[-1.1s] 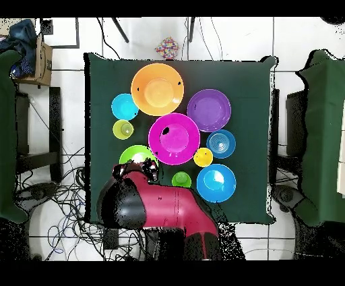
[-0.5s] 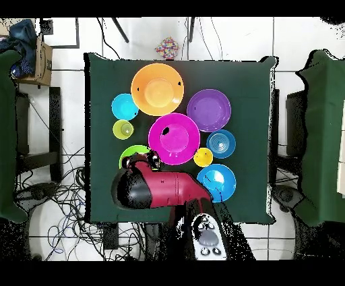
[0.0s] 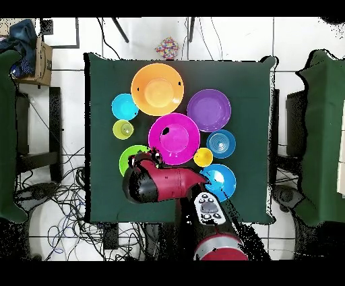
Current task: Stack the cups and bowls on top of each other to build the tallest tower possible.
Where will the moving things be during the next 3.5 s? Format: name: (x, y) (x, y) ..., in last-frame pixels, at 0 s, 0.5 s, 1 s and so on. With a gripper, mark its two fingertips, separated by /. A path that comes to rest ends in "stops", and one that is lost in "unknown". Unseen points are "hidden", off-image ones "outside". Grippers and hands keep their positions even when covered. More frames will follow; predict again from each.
large magenta bowl: (174, 139) (174, 139) (174, 139) (170, 139) stops
gripper: (141, 150)/(152, 148) (143, 148)/(152, 145) (137, 145)/(147, 142) (132, 138)/(141, 135) (134, 133)/(144, 130) (146, 119)/(157, 116) (148, 115)/(159, 113) (144, 107)/(156, 104)

